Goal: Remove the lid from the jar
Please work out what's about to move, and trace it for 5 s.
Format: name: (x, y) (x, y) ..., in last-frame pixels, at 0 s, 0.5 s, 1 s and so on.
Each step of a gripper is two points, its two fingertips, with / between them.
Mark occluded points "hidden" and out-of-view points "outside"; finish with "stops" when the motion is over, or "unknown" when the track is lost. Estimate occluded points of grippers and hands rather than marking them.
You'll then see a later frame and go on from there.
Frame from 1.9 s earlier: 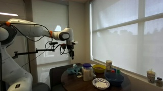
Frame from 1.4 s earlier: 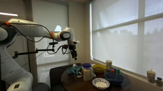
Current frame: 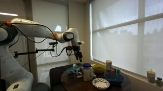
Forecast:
blue jar lid: (87, 65) (87, 65) (87, 65) (87, 65) (87, 65) (87, 65) (87, 65) (88, 65) (90, 65) stops
clear jar of rice: (88, 73) (88, 73) (88, 73) (88, 73) (88, 73) (88, 73) (88, 73) (88, 73) (90, 73) stops
gripper: (81, 62)/(78, 60) (83, 64)/(79, 62) (87, 65)/(82, 64) (88, 66)/(83, 64) (89, 66)/(83, 64) (89, 66)/(83, 64) (89, 66)/(83, 64) (89, 66)/(84, 64) (88, 65)/(86, 64) (87, 65)/(87, 65) (88, 63)/(87, 63)

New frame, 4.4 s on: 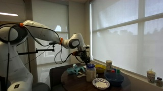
gripper: (87, 65)/(87, 65) (88, 63)/(87, 63) (91, 62)/(88, 61) (93, 62)/(89, 61) (95, 66)/(90, 62) (93, 69)/(89, 63) (94, 69)/(90, 62) (94, 69)/(90, 62) (94, 69)/(91, 61) stops

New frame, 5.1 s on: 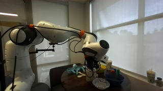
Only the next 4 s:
blue jar lid: (91, 66) (90, 66) (88, 71) (86, 76) hidden hidden hidden hidden hidden
gripper: (94, 68)/(91, 60) (94, 67)/(91, 60) (94, 67)/(91, 60) (94, 65)/(91, 58) (94, 65)/(90, 57) (94, 64)/(90, 57) (95, 64)/(90, 58) (95, 59)/(89, 55) (92, 52)/(85, 50)

